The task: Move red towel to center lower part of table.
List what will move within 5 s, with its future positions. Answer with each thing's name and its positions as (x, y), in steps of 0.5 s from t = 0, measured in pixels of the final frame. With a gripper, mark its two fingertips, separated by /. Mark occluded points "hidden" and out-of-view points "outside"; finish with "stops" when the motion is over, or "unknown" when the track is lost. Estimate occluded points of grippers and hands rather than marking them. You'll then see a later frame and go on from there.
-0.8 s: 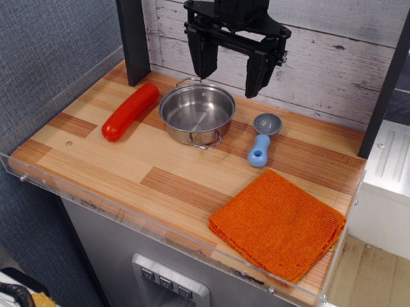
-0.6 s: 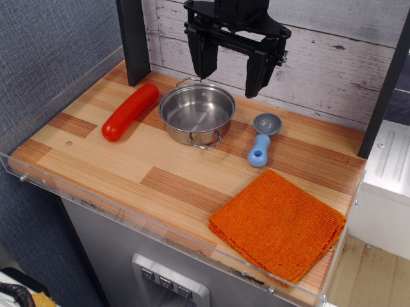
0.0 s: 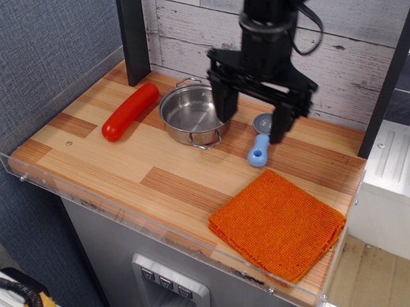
orange-red folded towel: (278, 225) (278, 225) (278, 225) (278, 225) (278, 226) (277, 226) (277, 226) (276, 226) (260, 223) (206, 197) (170, 180)
black robot gripper: (225, 122)/(275, 143) (253, 161)/(304, 188) (251, 188)/(300, 219) (250, 215)/(296, 249) (249, 226)/(292, 260) (247, 231)/(290, 264) (246, 232)/(289, 265) (246, 233)/(288, 266) (230, 230)/(267, 260) (177, 203)/(207, 230) (143, 189)/(173, 212)

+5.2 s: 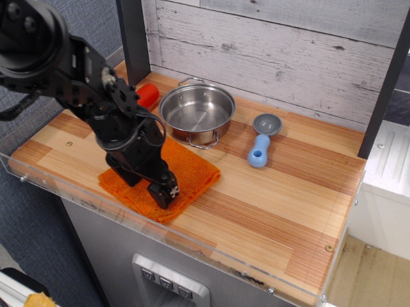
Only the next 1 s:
orange-red folded towel: (159, 175) (135, 174) (132, 176)
black robot gripper: (132, 185)/(163, 207) (107, 186)/(139, 207) (98, 176)/(133, 198)

